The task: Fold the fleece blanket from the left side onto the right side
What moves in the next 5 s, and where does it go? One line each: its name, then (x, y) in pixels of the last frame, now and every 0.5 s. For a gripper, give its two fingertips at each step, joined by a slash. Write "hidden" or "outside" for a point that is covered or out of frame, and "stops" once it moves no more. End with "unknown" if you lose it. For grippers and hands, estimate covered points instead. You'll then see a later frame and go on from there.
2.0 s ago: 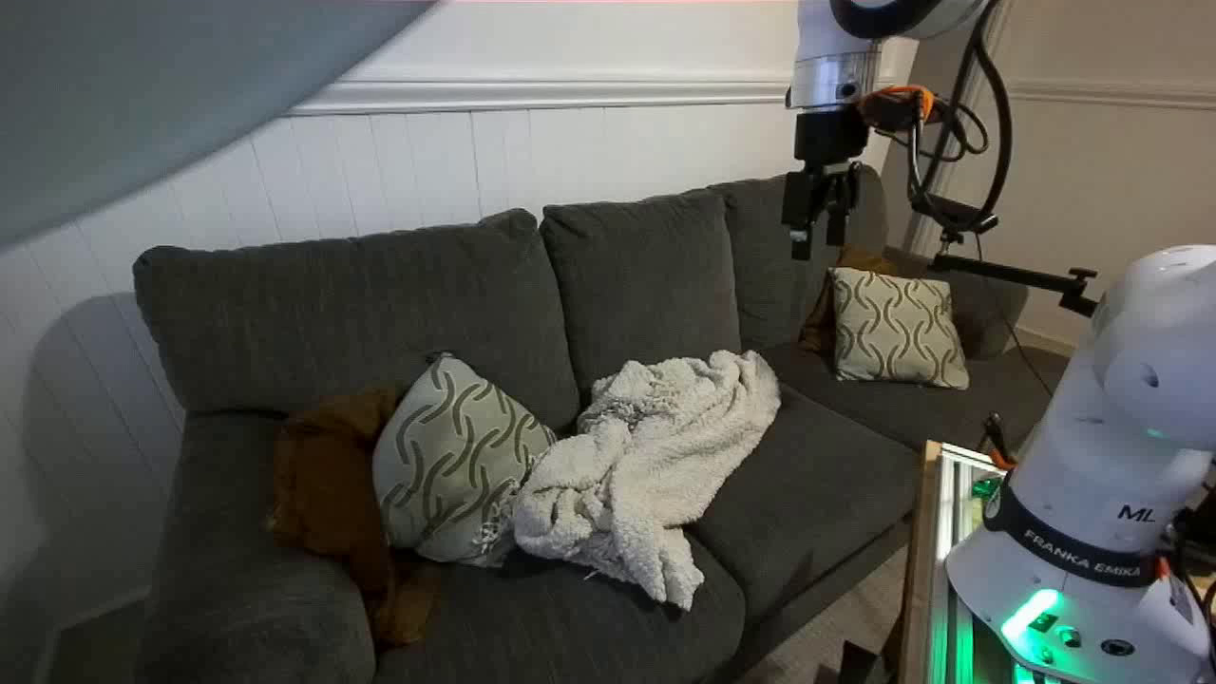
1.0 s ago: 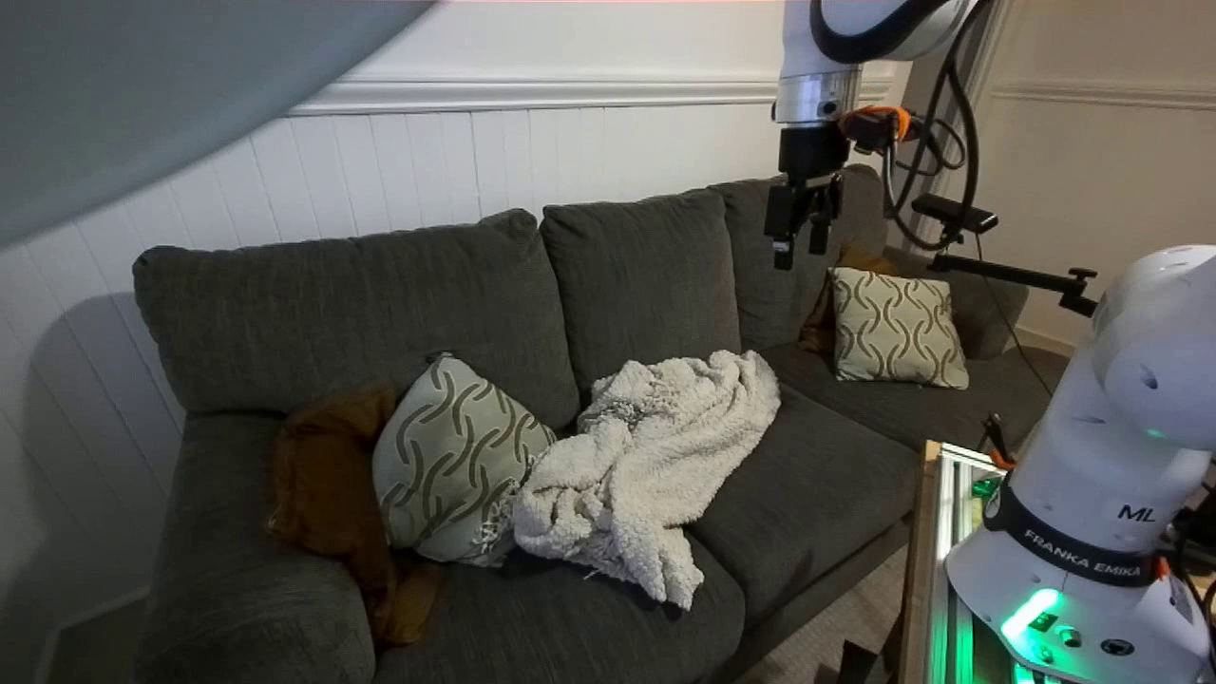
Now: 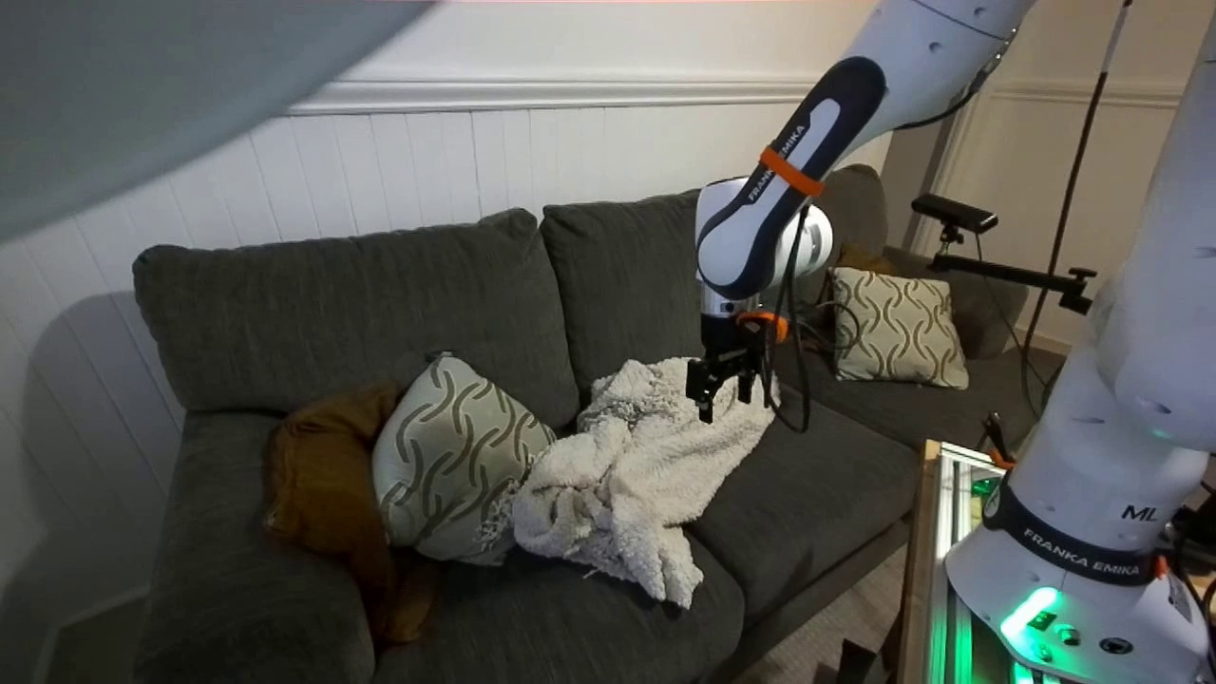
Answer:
white fleece blanket: (642, 466) (642, 466) (642, 466) (642, 466) (642, 466) (642, 466) (642, 466) (642, 466) (636, 463) (623, 447) (618, 413)
gripper: (744, 400)/(709, 419) (718, 435)/(681, 455) (716, 434)/(679, 454) (672, 442)/(635, 461) (645, 461)/(607, 477) (634, 481)/(596, 496) (629, 502)/(603, 512) (616, 506)/(611, 508) (596, 477)/(592, 478) (561, 390)/(558, 390) (580, 278)/(577, 276)

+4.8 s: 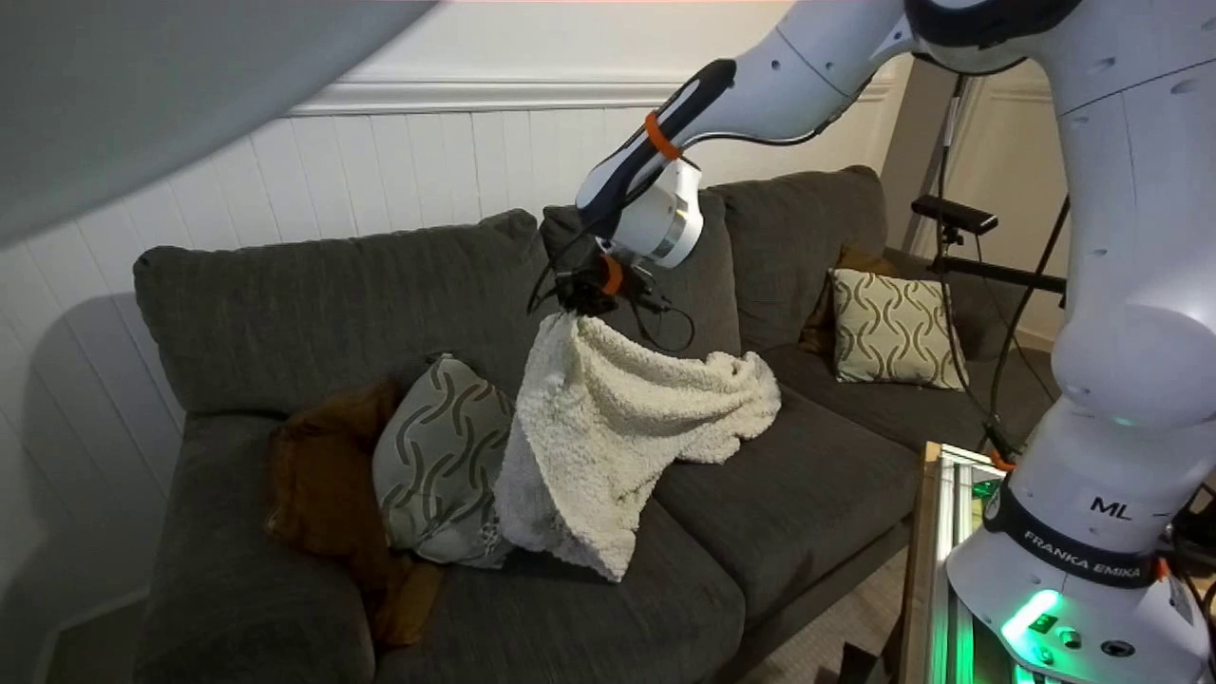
white fleece blanket: (614, 431) (625, 389) (657, 374) (682, 363) (683, 360) (689, 340) (706, 327) (698, 357) (686, 393) stops
gripper: (565, 324)/(562, 323) (624, 218)/(621, 216) (723, 164)/(721, 162) (722, 170)/(720, 168) (720, 162)/(719, 159) (744, 126)/(743, 124) (784, 107)/(783, 104) (809, 111)/(808, 100) (804, 152)/(796, 131) (784, 171)/(763, 158) (780, 182)/(746, 178)

